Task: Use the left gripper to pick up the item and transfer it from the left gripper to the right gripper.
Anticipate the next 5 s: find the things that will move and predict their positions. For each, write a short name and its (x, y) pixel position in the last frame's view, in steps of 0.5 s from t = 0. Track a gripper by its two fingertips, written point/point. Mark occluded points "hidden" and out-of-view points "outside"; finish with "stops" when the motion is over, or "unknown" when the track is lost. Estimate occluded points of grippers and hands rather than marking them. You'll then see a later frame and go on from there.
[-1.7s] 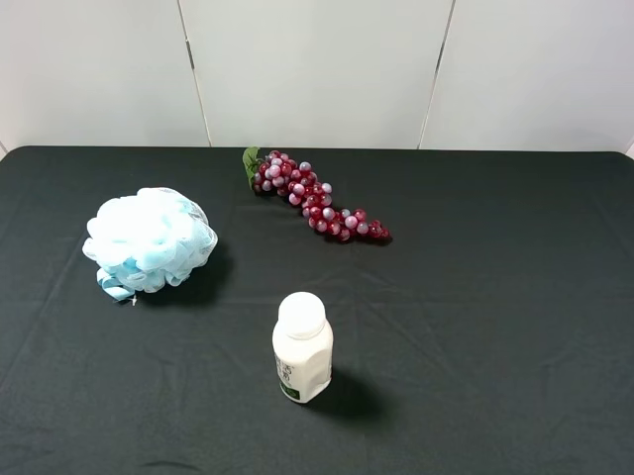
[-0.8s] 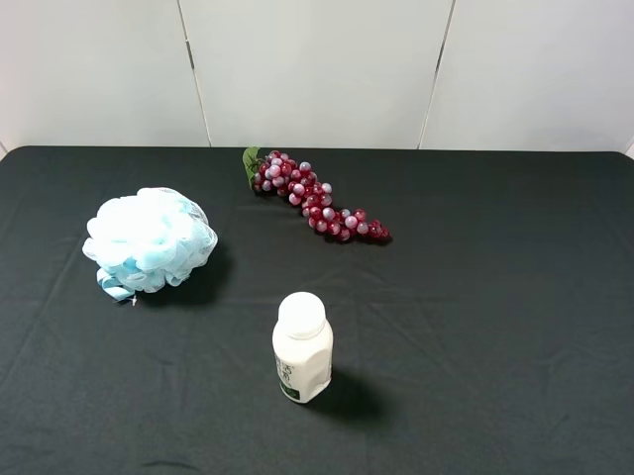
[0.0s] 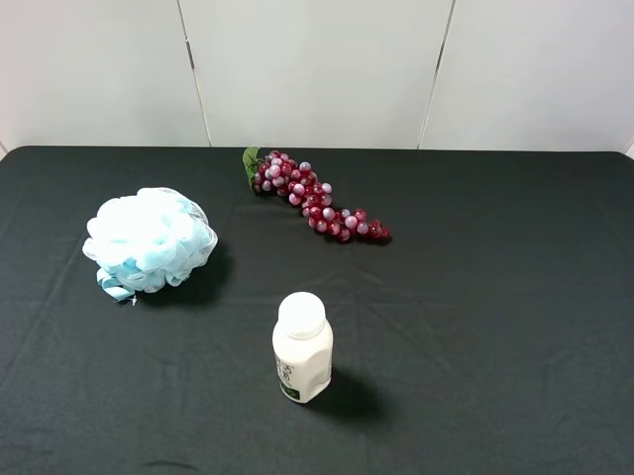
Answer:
blue and white bath pouf: (150, 240) (150, 240) (150, 240) (150, 240) (152, 244) (156, 248) (158, 240) (146, 192) (151, 162) (197, 141) (251, 117)
left gripper: outside outside (63, 200)/(0, 190) (137, 225)/(53, 214) (167, 243)/(102, 234) (168, 251)/(134, 246) (158, 242)/(147, 240) (141, 195)/(128, 193) (142, 164)/(129, 164) (183, 141)/(172, 145) (229, 115)/(220, 123)

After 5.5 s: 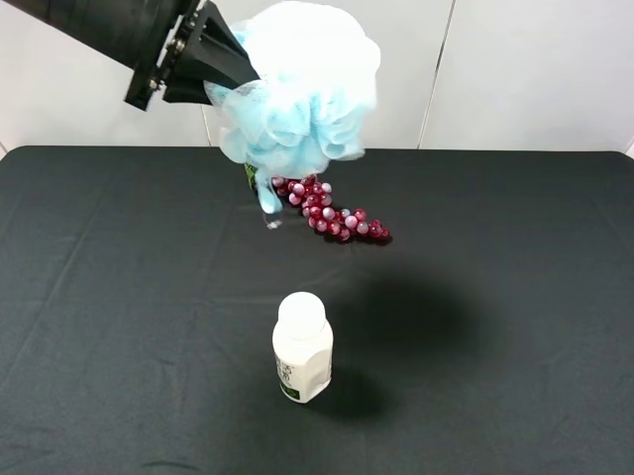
blue and white bath pouf: (297, 91) (356, 120) (387, 142) (389, 144) (389, 143) (384, 142) (374, 143) (368, 148) (363, 154) (358, 158) (352, 155)
left gripper: (267, 87)/(260, 99) (319, 114)/(311, 127) (347, 135)/(338, 147) (350, 137)/(341, 149) (351, 137)/(342, 148) (354, 133)/(345, 144) (367, 120)/(356, 136) (373, 108)/(348, 143) (384, 92)/(335, 156) (374, 68)/(309, 161) (274, 39)/(233, 129)
right gripper: outside outside (618, 289)/(632, 198) (542, 248)/(574, 156) (414, 181)/(474, 86) (359, 187)/(414, 92) (343, 195)/(391, 107) (353, 185)/(378, 137) (360, 179)/(371, 156) stops

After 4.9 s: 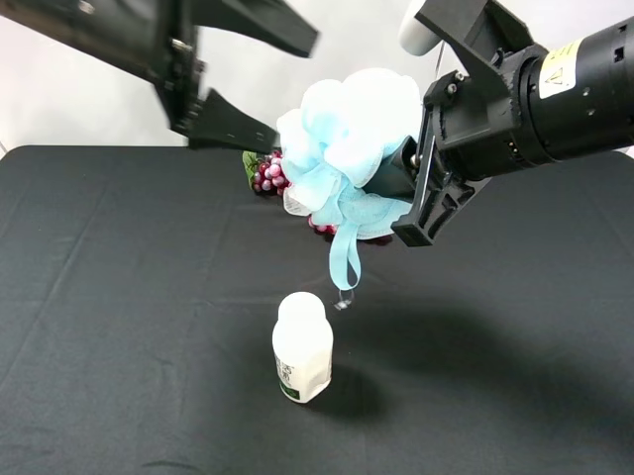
blue and white bath pouf: (353, 155) (350, 155) (347, 154) (343, 153) (339, 152) (337, 151) (337, 150) (337, 150) (357, 153) (404, 159) (479, 166)
left gripper: (313, 45)/(272, 142) (152, 22)/(110, 87) (95, 0)/(54, 56) outside outside outside outside outside outside outside outside
right gripper: (360, 181)/(369, 159) (360, 181)/(369, 159) (360, 180)/(369, 160) (361, 179)/(369, 162) (361, 177)/(369, 162) (361, 177)/(368, 162) (361, 177)/(368, 162) (361, 177)/(368, 162) (379, 178)/(386, 163) (420, 180)/(427, 166) (483, 191)/(489, 178)

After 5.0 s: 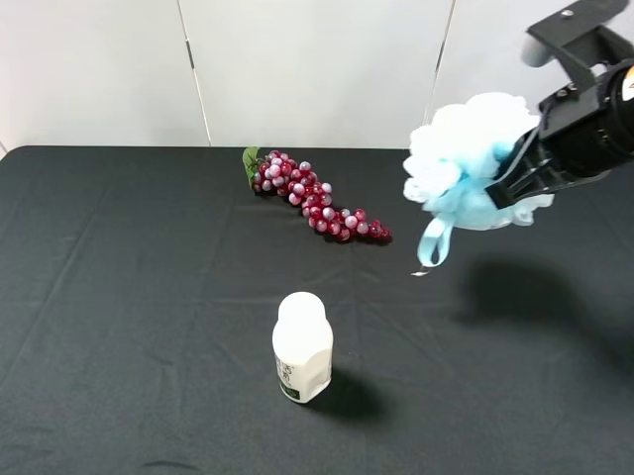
blue and white bath pouf: (477, 162) (500, 203) (487, 245) (484, 258) (486, 264) (490, 272) (494, 279) stops
right gripper: (481, 188)/(488, 175) (494, 221)/(500, 209) (478, 261)/(487, 249) (476, 281)/(496, 260) (474, 292)/(511, 264) (501, 262)/(549, 248) (529, 232)/(582, 234) outside outside outside outside

